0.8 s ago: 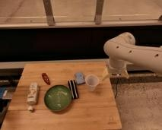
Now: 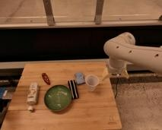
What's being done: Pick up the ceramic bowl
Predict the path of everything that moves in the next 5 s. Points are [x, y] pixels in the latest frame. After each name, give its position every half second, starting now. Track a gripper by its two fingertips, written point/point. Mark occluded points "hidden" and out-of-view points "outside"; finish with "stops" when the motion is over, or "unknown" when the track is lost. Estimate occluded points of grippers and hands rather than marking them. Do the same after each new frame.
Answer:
robot's right gripper: [104, 79]/[125, 76] [104, 79]/[125, 76] [104, 79]/[125, 76] [104, 78]/[125, 75] [95, 74]/[115, 70] [81, 74]/[100, 68] [67, 77]/[84, 71] [65, 78]/[82, 71] [60, 79]/[78, 71] [55, 83]/[71, 74] [54, 89]/[69, 82]

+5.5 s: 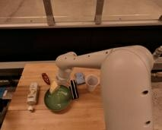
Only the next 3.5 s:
green ceramic bowl: [58, 98] [58, 98] [58, 98] [58, 98] [58, 99] [57, 99] [55, 98] [52, 97]
robot's right gripper: [52, 93]/[67, 86] [52, 95]/[67, 88] [53, 93]/[67, 86] [53, 94]/[67, 87] [53, 95]/[67, 89] [57, 96]/[66, 92] [62, 95]/[64, 94] [61, 90]/[62, 90]

